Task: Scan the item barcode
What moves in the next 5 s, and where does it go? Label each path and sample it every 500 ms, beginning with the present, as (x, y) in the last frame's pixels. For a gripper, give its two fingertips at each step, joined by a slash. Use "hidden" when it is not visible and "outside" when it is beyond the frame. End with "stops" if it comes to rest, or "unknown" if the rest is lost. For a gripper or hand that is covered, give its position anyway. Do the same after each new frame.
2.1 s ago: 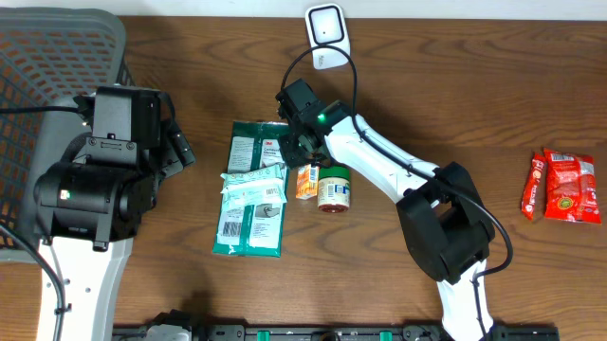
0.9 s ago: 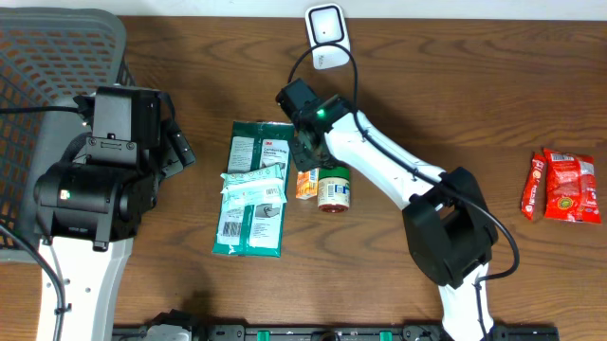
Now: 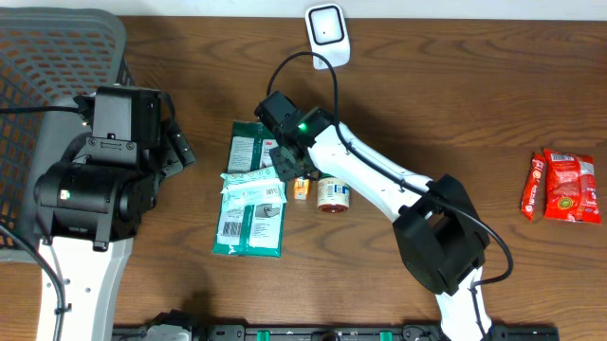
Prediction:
robot's right gripper: (286, 169)/(303, 163) (310, 143)/(351, 136) (312, 156)/(350, 156) (317, 172)/(349, 173) (323, 173)/(353, 175) (315, 177)/(355, 185) (321, 181)/(349, 185) (320, 182)/(350, 183) (320, 179)/(350, 182) (320, 172)/(351, 175) (324, 176)/(351, 179)

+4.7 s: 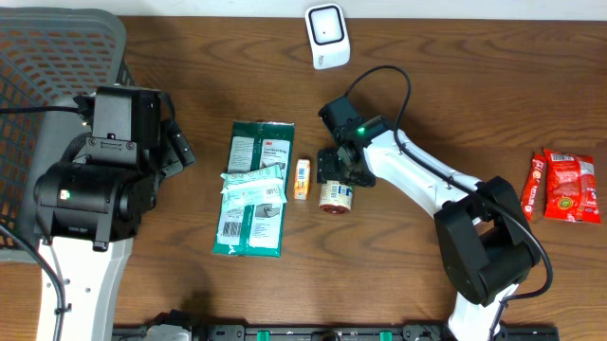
robot's right gripper: (322, 176)/(352, 179) (328, 177)/(353, 180) (335, 166)/(361, 166) (337, 171)/(363, 169) (337, 179)/(369, 171) (332, 174)/(373, 157) (326, 191)/(362, 169) (329, 198)/(362, 175) (334, 201)/(369, 176) (329, 181)/(364, 157) (332, 199)/(359, 180)

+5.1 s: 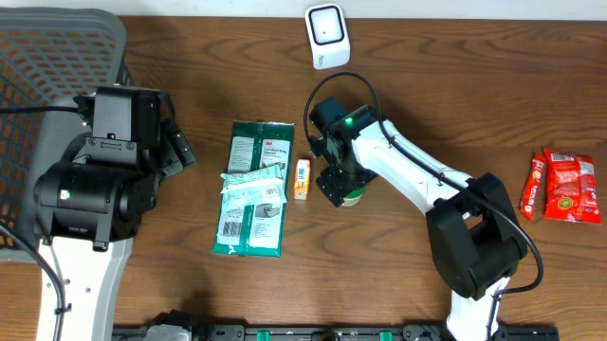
green-lidded jar: (348, 187) (348, 187) (347, 187) (349, 170) hidden hidden hidden hidden hidden hidden (509, 99)
robot's right gripper: (332, 200)/(360, 180) (333, 197)/(359, 178) (337, 198)/(358, 183) (336, 185)/(360, 173) (346, 79)/(380, 72) (309, 36)/(339, 33) outside outside outside outside/(387, 0) (471, 62)/(504, 67)

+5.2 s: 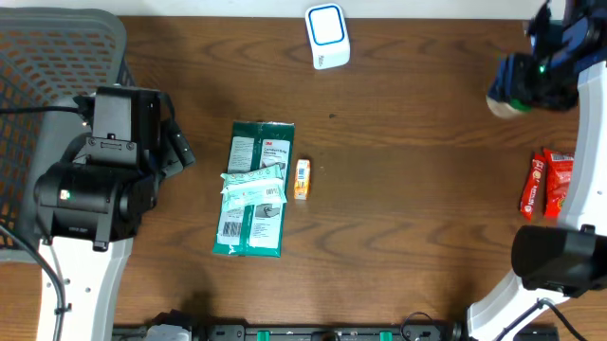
green-lidded jar: (509, 99) (508, 157) (518, 183) (524, 186) stops
small orange box: (302, 179) (302, 179) (302, 179) (302, 179) (302, 179) (302, 179) (302, 179) (302, 179) (321, 178) (346, 176) (346, 176)
robot's right gripper: (492, 94)/(526, 100) (489, 153)/(517, 162) (504, 183)/(531, 195) (500, 178)/(542, 197) (519, 146)/(562, 169) (439, 123)/(472, 144) (309, 135)/(352, 139) (283, 165)/(321, 165) (296, 178)/(316, 178) (345, 167)/(363, 167) (340, 158)/(359, 156)

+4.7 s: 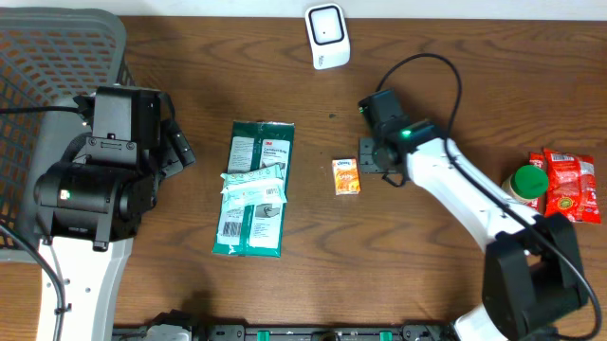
small orange box: (346, 176) (346, 176) (346, 176) hidden hidden hidden hidden (357, 174) (357, 174) (358, 173) hidden
robot's right gripper: (365, 159)/(386, 159) (313, 169)/(330, 165) (326, 179)/(344, 171) (324, 177)/(342, 171) (328, 178)/(343, 173) (335, 175)/(349, 170) (338, 175)/(352, 170) (336, 178)/(350, 173) (342, 179)/(354, 175) (351, 175)/(351, 175) (350, 162)/(350, 162)

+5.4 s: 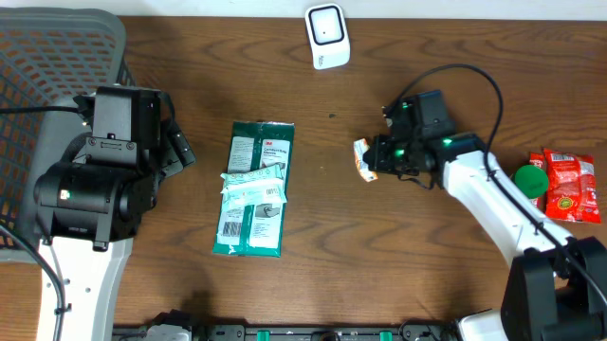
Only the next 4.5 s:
small orange box: (365, 160) (363, 166) (361, 171) (359, 174) (359, 174) hidden (359, 174) (362, 142) (366, 88) (370, 34)
robot's right gripper: (365, 158)/(365, 158) (358, 168)/(358, 168) (358, 172)/(369, 175) (358, 170)/(373, 174) (348, 154)/(378, 150) (347, 180)/(380, 165) (354, 178)/(365, 174) (358, 179)/(363, 177) (364, 137)/(368, 135) (370, 43)/(375, 41)

